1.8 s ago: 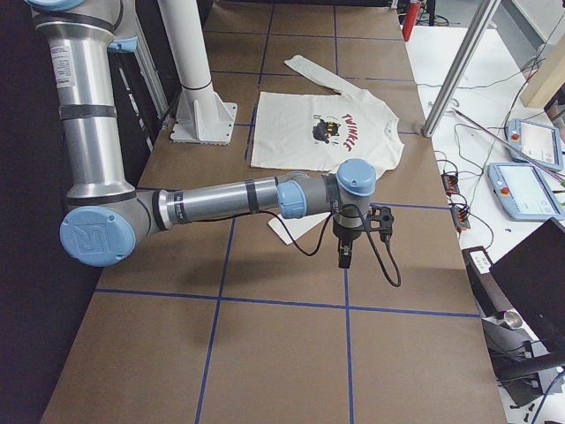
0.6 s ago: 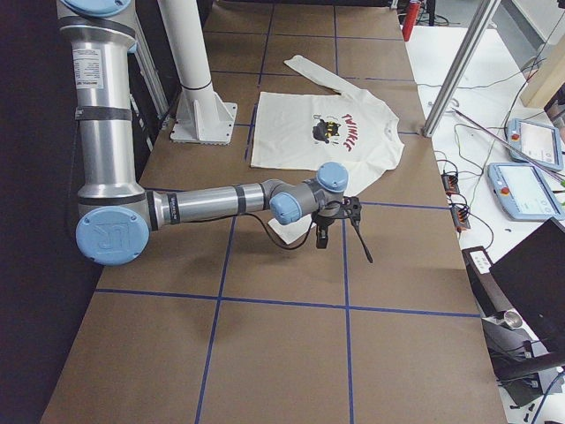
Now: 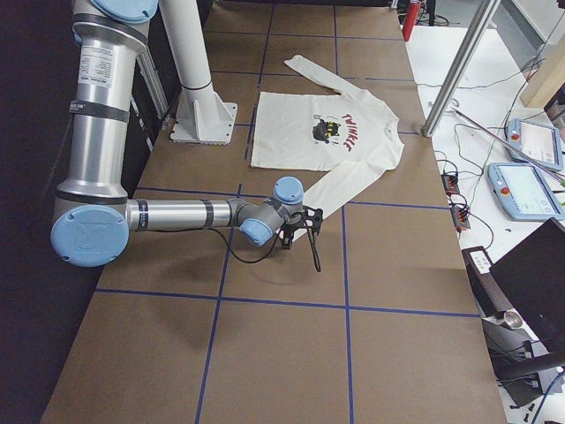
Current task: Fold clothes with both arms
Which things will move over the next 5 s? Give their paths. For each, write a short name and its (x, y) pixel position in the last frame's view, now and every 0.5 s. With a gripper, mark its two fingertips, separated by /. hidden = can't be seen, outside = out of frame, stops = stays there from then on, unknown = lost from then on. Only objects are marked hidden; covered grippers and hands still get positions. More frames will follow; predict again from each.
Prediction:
robot's left gripper: outside outside outside outside outside outside (337, 5)/(333, 9) (325, 37)/(326, 43) (308, 52)/(310, 59) (301, 52)/(302, 58) (299, 54)/(300, 59)
robot's right gripper: (293, 227)/(289, 246) (287, 235)/(284, 250) (286, 238)/(286, 238) (306, 176)/(306, 176) (334, 95)/(334, 95) (338, 77)/(338, 77) (342, 72)/(340, 80) (352, 88)/(346, 105) (353, 117)/(348, 136) (353, 122)/(347, 142) (353, 123)/(347, 142)

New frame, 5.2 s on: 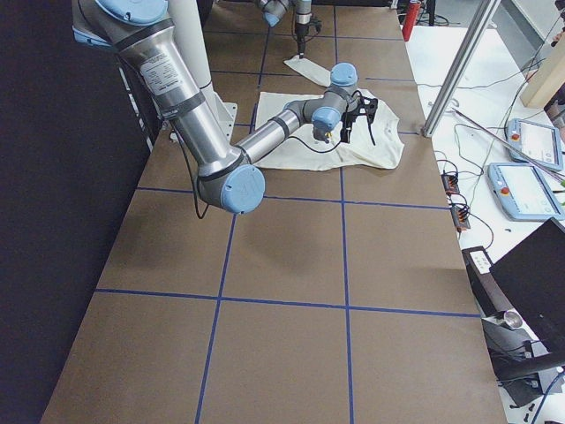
robot's left gripper: (299, 54)/(300, 59) (298, 55)/(299, 59) (298, 56)/(298, 57) (303, 54)/(303, 54) (334, 72)/(334, 72) (348, 122)/(348, 122) (345, 140)/(346, 142) (339, 133)/(343, 137) (330, 93)/(333, 97) (330, 77)/(332, 81) (330, 77)/(332, 80)
robot's right gripper: (352, 123)/(347, 142) (352, 123)/(347, 142) (352, 123)/(347, 142) (351, 130)/(346, 150) (351, 165)/(351, 187) (350, 183)/(352, 207) (349, 186)/(351, 210) (342, 187)/(343, 211) (313, 177)/(307, 198) (268, 156)/(260, 172) (249, 158)/(240, 171)

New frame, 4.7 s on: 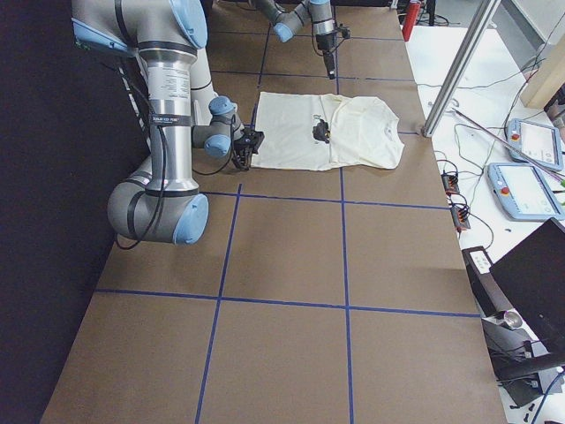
robot's left gripper: (330, 77)/(332, 80) (330, 77)/(333, 80) (330, 77)/(332, 81) (330, 77)/(332, 81) (312, 82)/(316, 85) (272, 90)/(277, 95) (264, 91)/(268, 97) (260, 91)/(264, 97) (259, 92)/(262, 97) (259, 92)/(259, 92) (255, 83)/(255, 83)
robot's right gripper: (258, 155)/(249, 170) (248, 159)/(240, 172) (255, 162)/(248, 172) (255, 162)/(251, 169) (257, 159)/(257, 159) (260, 154)/(260, 154) (260, 154)/(260, 154) (260, 154)/(260, 154) (260, 153)/(260, 154) (261, 153)/(260, 154) (245, 147)/(245, 148)

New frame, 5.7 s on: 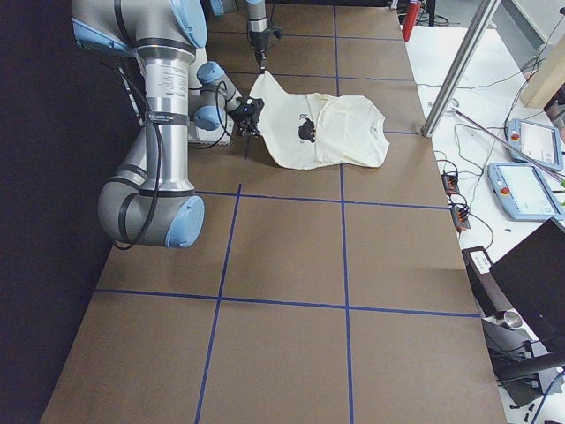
cream long-sleeved shirt: (318, 127) (327, 128) (337, 128) (345, 129) (346, 129) (347, 129) (347, 129) (347, 129) (339, 131) (319, 138) (298, 145)
robot's left gripper: (267, 74)/(267, 74) (305, 79)/(305, 79) (338, 78)/(338, 79) (352, 85)/(352, 85) (356, 88)/(357, 89) (359, 85)/(361, 87) (357, 80)/(360, 81) stops
robot's right gripper: (263, 135)/(263, 135) (311, 141)/(311, 142) (355, 152)/(355, 152) (368, 154)/(368, 154) (368, 155)/(368, 156) (364, 144)/(361, 153) (327, 150)/(322, 160) (316, 159)/(310, 169) (312, 162)/(307, 169) (299, 157)/(298, 157) (247, 142)/(247, 142)

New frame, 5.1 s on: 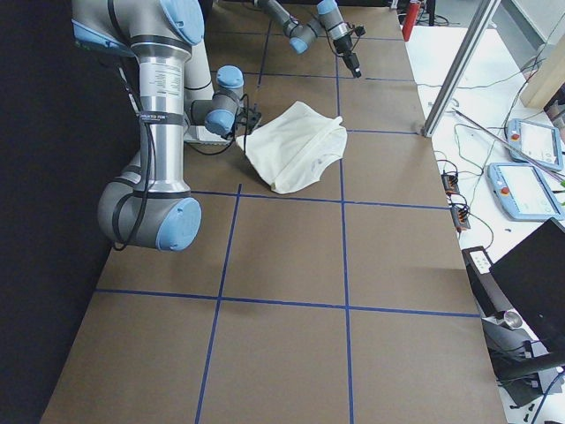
cream long-sleeved shirt: (294, 147) (268, 153) (265, 154) (265, 154) (265, 154) (265, 154) (274, 149) (286, 143) (307, 135) (328, 127) (335, 125)
robot's left gripper: (356, 77)/(359, 78) (351, 76)/(354, 76) (308, 93)/(314, 94) (284, 106)/(290, 109) (281, 108)/(285, 111) (284, 109)/(286, 111) (291, 106)/(292, 106) (338, 90)/(339, 90) (382, 88)/(382, 88) (367, 74)/(372, 76) (360, 65)/(365, 66)
robot's right gripper: (231, 139)/(231, 140) (210, 133)/(205, 141) (281, 124)/(269, 141) (306, 127)/(295, 146) (307, 128)/(297, 146) (307, 129)/(297, 147) (307, 130)/(297, 148) (307, 129)/(297, 147) (310, 125)/(300, 144) (315, 117)/(306, 134) (312, 111)/(306, 126)

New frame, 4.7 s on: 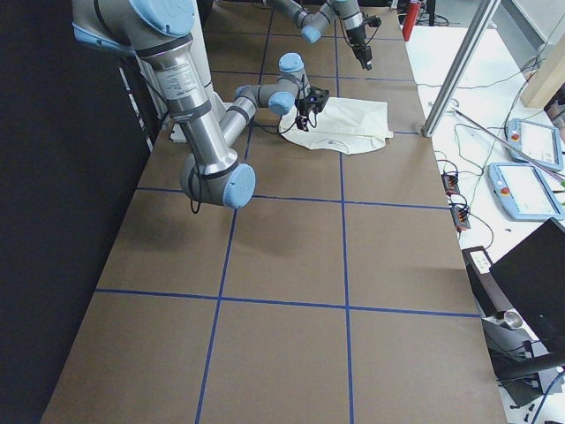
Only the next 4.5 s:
robot's right gripper: (315, 114)/(307, 130) (307, 114)/(303, 128) (298, 123)/(297, 134) (295, 128)/(295, 139) (291, 145)/(293, 156) (289, 149)/(292, 160) (292, 137)/(288, 150) (290, 137)/(283, 148) (287, 141)/(281, 150) (283, 145)/(283, 146)

